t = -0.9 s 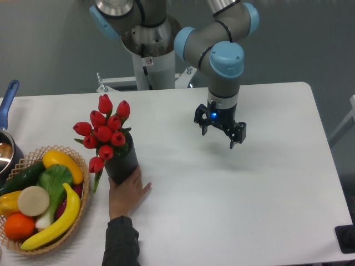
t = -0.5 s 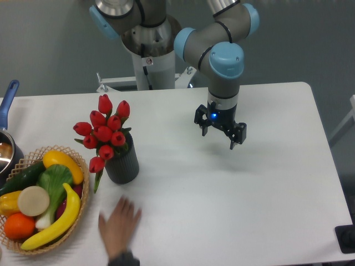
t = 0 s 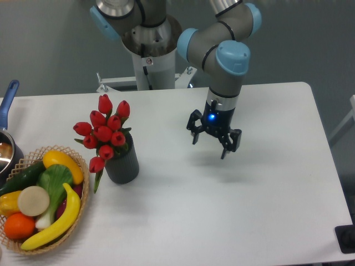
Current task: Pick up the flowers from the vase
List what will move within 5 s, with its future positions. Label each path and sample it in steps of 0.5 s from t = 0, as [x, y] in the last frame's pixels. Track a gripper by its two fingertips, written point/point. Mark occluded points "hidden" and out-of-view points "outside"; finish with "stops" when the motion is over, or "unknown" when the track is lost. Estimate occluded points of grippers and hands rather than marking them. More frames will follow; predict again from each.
red tulip bouquet: [106, 137] [106, 137] [106, 137] [106, 137] [104, 137] [103, 136] [106, 134] [116, 125] [148, 109] [199, 116] [222, 151]
gripper: [224, 156]/[197, 143] [191, 159]/[166, 142] [158, 139]/[133, 120] [143, 140]/[119, 118] [123, 153]/[103, 127] [104, 141]/[104, 141] [106, 140]/[106, 140] [109, 132]/[109, 132] [133, 115]/[133, 115] [188, 125]/[188, 125] [224, 160]/[224, 160]

